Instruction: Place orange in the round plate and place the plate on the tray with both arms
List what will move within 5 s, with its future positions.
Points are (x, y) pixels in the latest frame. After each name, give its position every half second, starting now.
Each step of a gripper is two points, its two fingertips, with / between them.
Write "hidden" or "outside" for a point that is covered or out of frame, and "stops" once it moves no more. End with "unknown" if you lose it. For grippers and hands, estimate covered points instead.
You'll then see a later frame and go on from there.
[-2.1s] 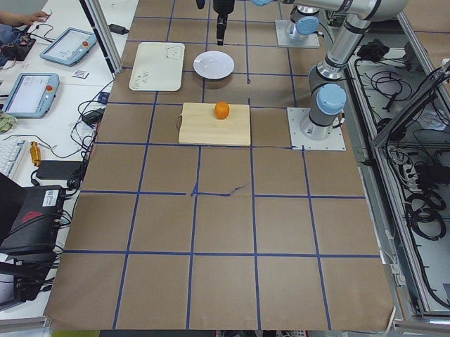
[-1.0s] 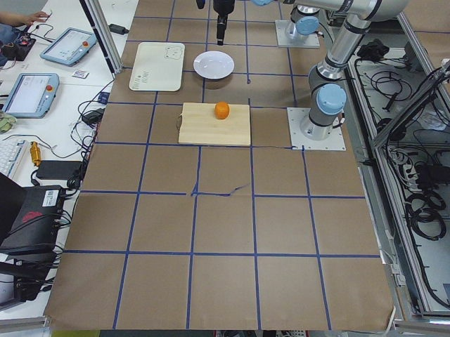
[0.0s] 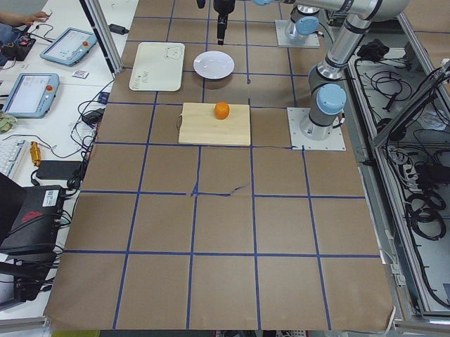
orange: (221, 110) (221, 110) (221, 110) (221, 110) (221, 110) (221, 110) (220, 100) (215, 78) (212, 62) (211, 65) (211, 65)
robot's left gripper: (222, 46)/(223, 32) (221, 46)/(223, 32) (221, 59)/(222, 44) (219, 93)/(218, 78) (220, 110)/(219, 97) (223, 118)/(222, 105) (221, 115)/(220, 105) (214, 87)/(211, 77) (215, 68)/(211, 58) (215, 70)/(210, 59) (206, 64)/(201, 52)

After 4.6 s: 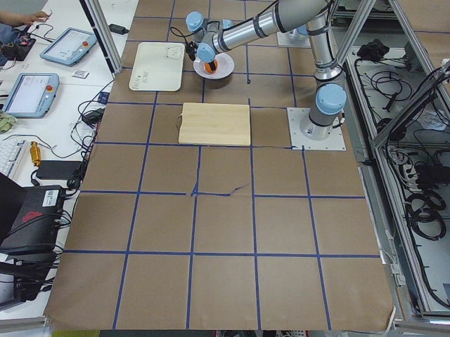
robot's left gripper: (215, 70)/(210, 58) (205, 63)/(201, 51) (209, 53)/(206, 41) (217, 39)/(215, 25) (209, 40)/(208, 27) stops
robot's right gripper: outside outside outside (208, 16)/(210, 12) (213, 36)/(215, 34) (216, 49)/(218, 47) (215, 54)/(218, 53) (216, 58)/(219, 57) (214, 59)/(217, 59) (216, 63)/(218, 62) (218, 64)/(218, 64)

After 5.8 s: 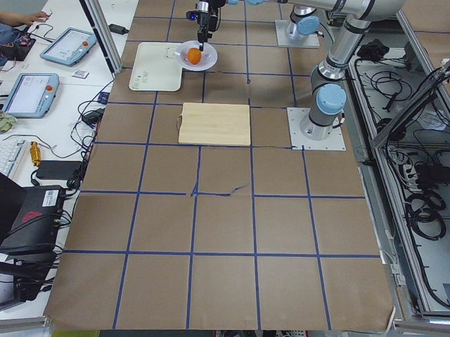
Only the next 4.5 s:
orange: (194, 55) (181, 57) (168, 59) (155, 60) stops
white round plate: (196, 55) (184, 57) (171, 59) (159, 60) stops
robot's right gripper: (201, 53)/(202, 53) (176, 54)/(176, 54) (169, 56)/(170, 56) (165, 52)/(169, 52) (161, 37)/(170, 34) (178, 18)/(183, 12) outside outside outside outside

